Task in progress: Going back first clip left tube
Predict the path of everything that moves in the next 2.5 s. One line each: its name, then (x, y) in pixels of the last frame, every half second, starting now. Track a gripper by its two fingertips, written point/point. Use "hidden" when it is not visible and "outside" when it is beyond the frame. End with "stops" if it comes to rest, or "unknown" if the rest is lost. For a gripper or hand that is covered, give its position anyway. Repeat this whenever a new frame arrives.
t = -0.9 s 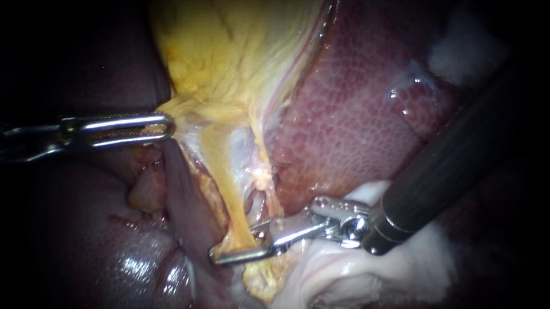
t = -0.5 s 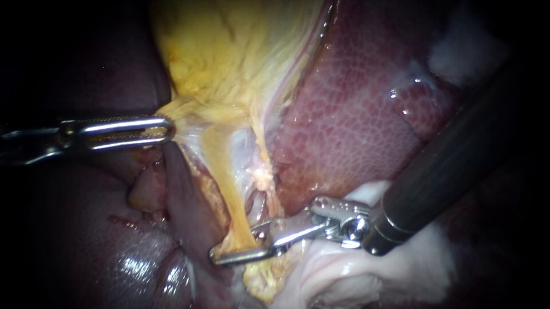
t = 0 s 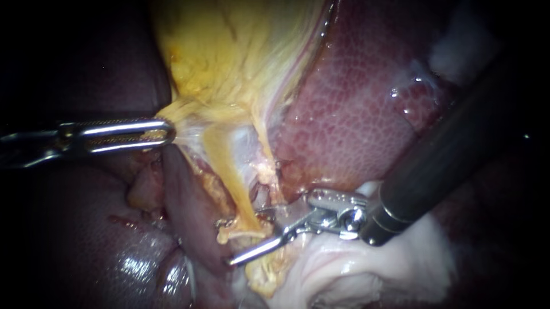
yellow gallbladder: (239, 78) (239, 79) (239, 79) (240, 80) (257, 76) (266, 76)
pale surgical clip: (243, 232) (243, 234) (243, 237) (244, 239) (254, 243) (259, 245)
left gripper: (172, 129)/(174, 136) (172, 130)/(174, 137) (171, 131)/(174, 138) (174, 132)/(177, 139) (221, 147)/(224, 154) (237, 151)/(241, 158)
right gripper: (217, 223)/(229, 262) (256, 200)/(268, 242) (295, 176)/(306, 223) (334, 151)/(345, 203) (338, 149)/(347, 201) (339, 149)/(347, 202)

